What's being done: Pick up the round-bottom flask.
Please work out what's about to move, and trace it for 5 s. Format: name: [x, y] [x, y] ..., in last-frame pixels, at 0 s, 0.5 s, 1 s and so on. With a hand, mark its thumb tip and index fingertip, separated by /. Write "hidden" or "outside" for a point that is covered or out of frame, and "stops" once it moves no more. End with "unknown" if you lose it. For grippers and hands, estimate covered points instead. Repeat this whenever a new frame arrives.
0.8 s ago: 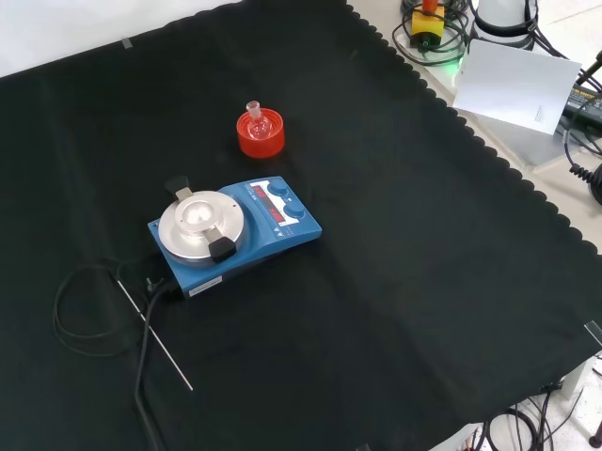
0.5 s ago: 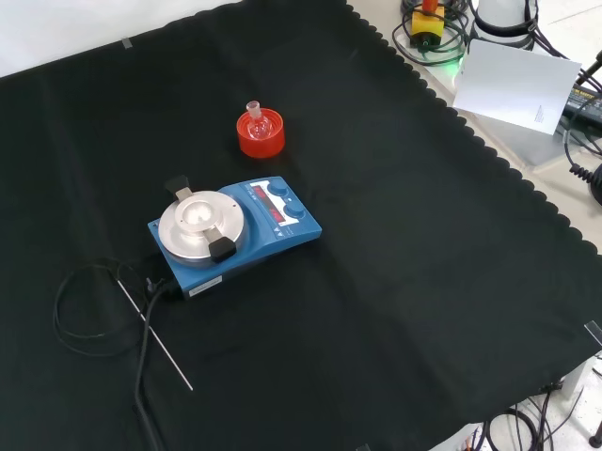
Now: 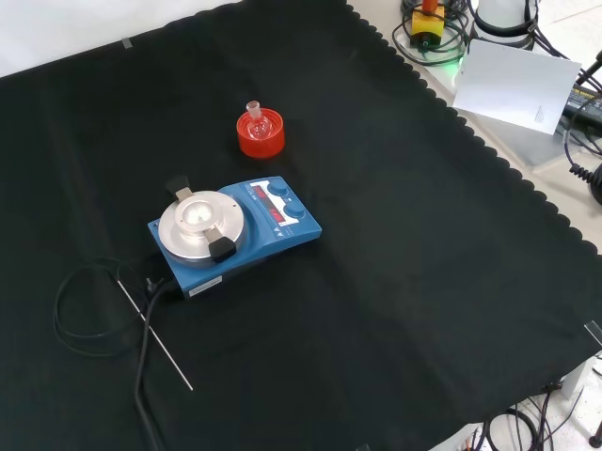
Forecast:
white five-fingered robot hand: outside outside outside [271, 30]/[221, 20] [270, 53]/[220, 43] [271, 77]/[222, 67] [274, 91]/[228, 83] [274, 101]/[231, 95] [273, 107]/[231, 102] [269, 109]/[235, 105] [266, 110]/[238, 107]

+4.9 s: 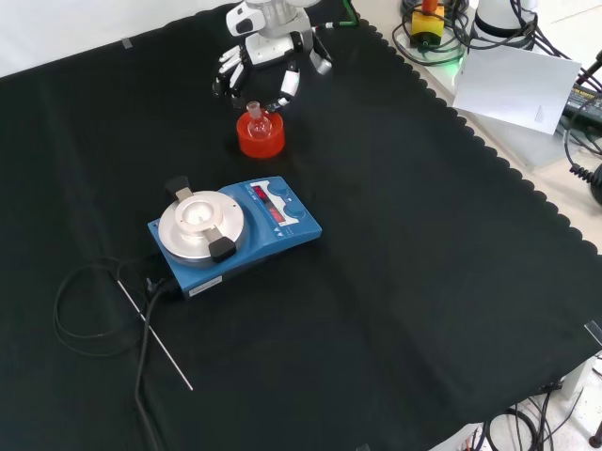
clear glass round-bottom flask: [258, 123] [257, 123] [257, 122] [257, 122] [257, 121] [256, 121] [256, 121] [257, 120] [255, 118] [251, 113] [250, 109]
robot's hand: [249, 120] [246, 121] [243, 125] [243, 125] [244, 123] [242, 121] [241, 121] [246, 123] [244, 119] [248, 114] [247, 105]

